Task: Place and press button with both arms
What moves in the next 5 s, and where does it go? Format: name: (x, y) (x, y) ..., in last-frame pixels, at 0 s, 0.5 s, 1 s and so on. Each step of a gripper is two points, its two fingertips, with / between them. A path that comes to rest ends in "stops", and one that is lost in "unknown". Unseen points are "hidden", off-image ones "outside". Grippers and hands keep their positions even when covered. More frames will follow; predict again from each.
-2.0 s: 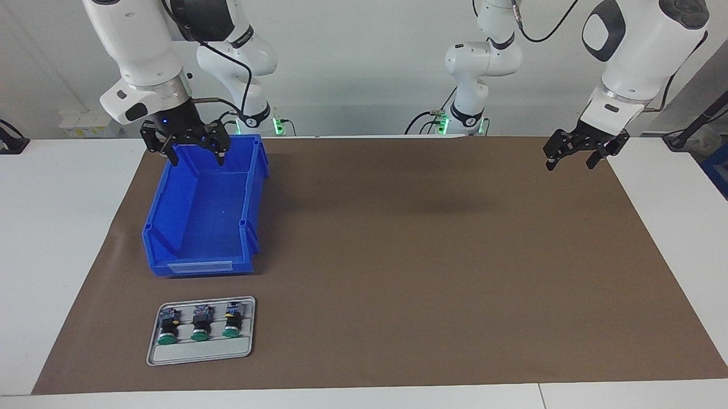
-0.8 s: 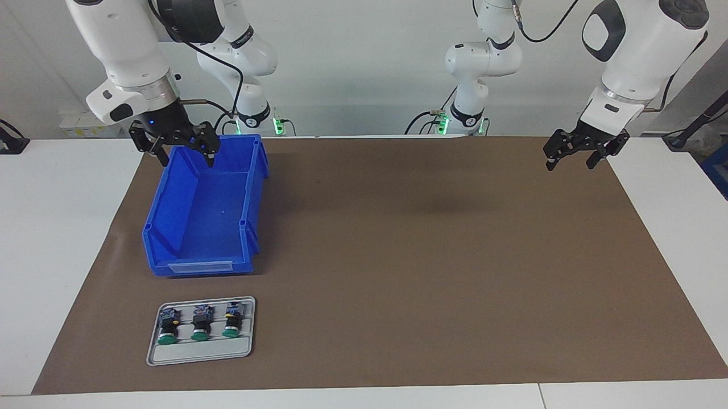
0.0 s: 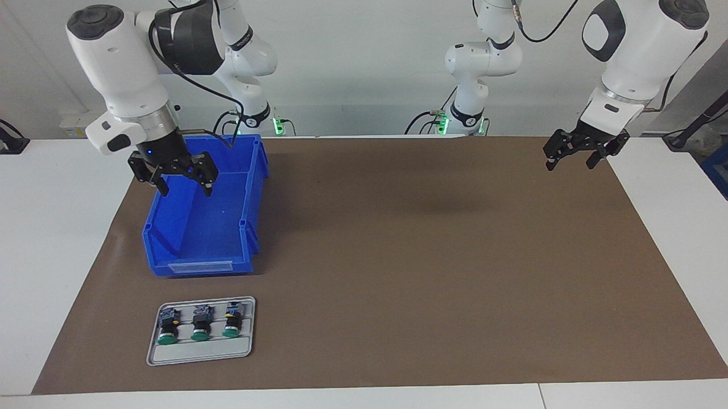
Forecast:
green push button: (201, 323) (201, 323) (201, 323) (201, 323) (201, 323) (201, 323) (201, 323) (190, 313) (237, 289) (310, 272) (369, 236)
robot's right gripper: (169, 199)/(208, 200) (170, 252)/(207, 253) (170, 293)/(205, 292) (179, 314)/(212, 312) (180, 326)/(211, 323) (186, 327)/(214, 324) (192, 327)/(208, 325) (178, 314)/(194, 315) (229, 287)/(242, 294) (304, 267)/(312, 278) (375, 227)/(379, 239)

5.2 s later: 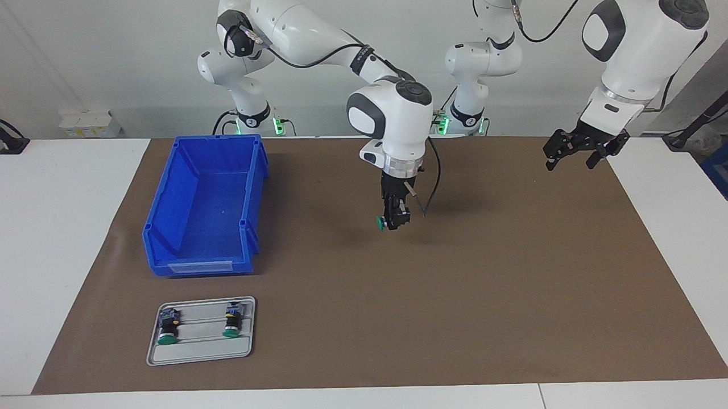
robot's left gripper: (552, 166)/(590, 165) (552, 166)/(590, 165) (552, 166)/(590, 165) (552, 166)/(590, 165) (552, 166)/(590, 165) (549, 166)/(587, 165) (497, 164)/(538, 172) (447, 166)/(478, 187) (414, 170)/(428, 197) (408, 184)/(419, 210) (389, 200)/(397, 225)
robot's right gripper: (387, 218)/(391, 229) (399, 222)/(402, 232) (402, 224)/(404, 233) (397, 222)/(399, 234) (385, 219)/(386, 242) (338, 211)/(346, 236) (278, 189)/(295, 212) (210, 170)/(241, 183) (167, 160)/(208, 164) (167, 159)/(209, 162) (172, 159)/(214, 162)

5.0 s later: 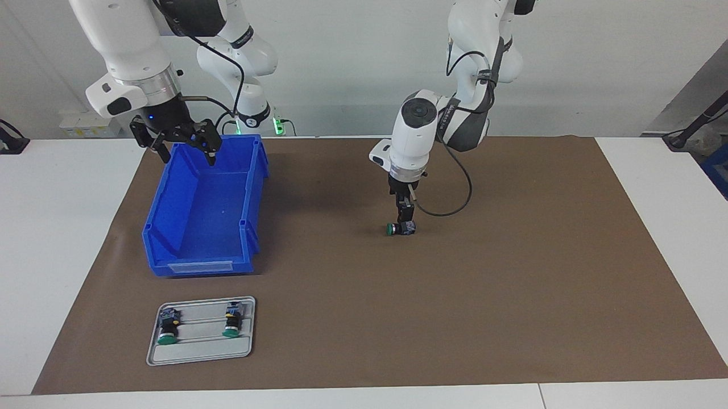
green push button: (400, 228) (400, 228) (400, 228) (400, 228) (400, 228) (404, 227) (427, 226) (450, 224) (472, 218) (494, 210) (499, 208)
robot's left gripper: (390, 198)/(397, 224) (391, 211)/(399, 235) (390, 216)/(398, 241) (390, 220)/(398, 240) (389, 223)/(396, 240) (392, 228)/(395, 237) (396, 231)/(399, 240) (434, 229)/(440, 237) (474, 211)/(482, 222) (497, 208)/(504, 219) (488, 202)/(495, 211)

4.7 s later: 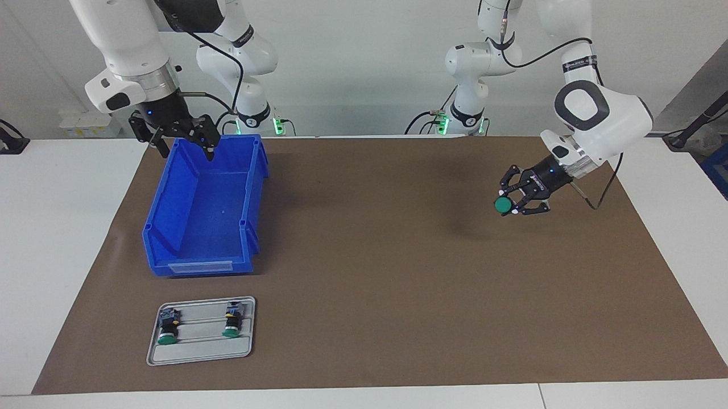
green push button: (505, 207) (493, 209) (474, 215) (443, 229) (432, 237) (429, 241) (412, 233) (405, 227) stops
robot's left gripper: (497, 204)/(504, 214) (483, 202)/(491, 212) (471, 218)/(479, 226) (438, 229)/(447, 238) (426, 239)/(434, 247) (416, 241)/(425, 250) (399, 231)/(406, 239) (398, 224)/(405, 233) (398, 220)/(407, 231) (397, 211)/(414, 234) (396, 210)/(414, 232)

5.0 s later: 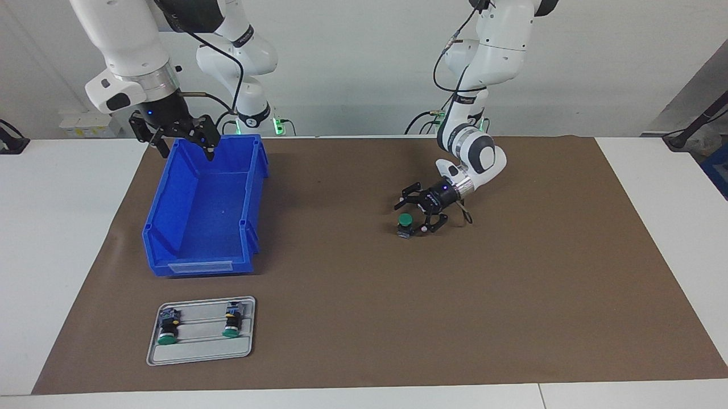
robot's left gripper: (396, 210)/(414, 232) (409, 214)/(427, 236) (454, 227)/(475, 248) (496, 242)/(521, 267) (517, 241)/(542, 270) (531, 205)/(560, 232) (541, 182)/(581, 197) (535, 164)/(574, 170) (537, 156)/(575, 159) (544, 160)/(583, 161) (546, 167)/(582, 168)

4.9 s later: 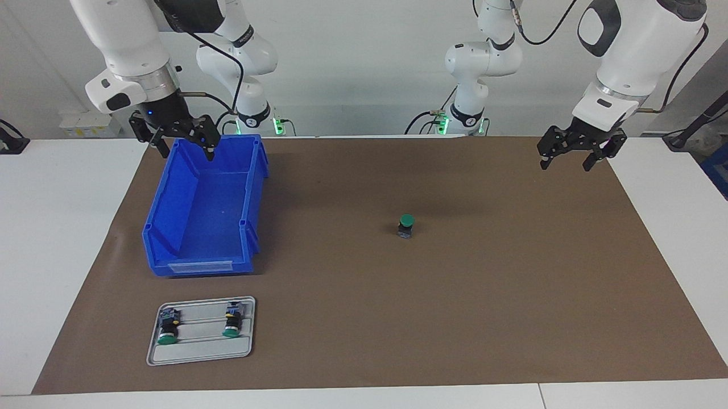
robot's left gripper: (547, 166)/(586, 166) (528, 172)/(538, 173) (458, 198)/(458, 198) (429, 221)/(429, 221) (405, 224)/(406, 224) (406, 222)/(406, 222) (406, 221)/(407, 221) (406, 221)/(406, 221) (428, 210)/(429, 210) (507, 200)/(507, 200) (543, 182)/(551, 182)

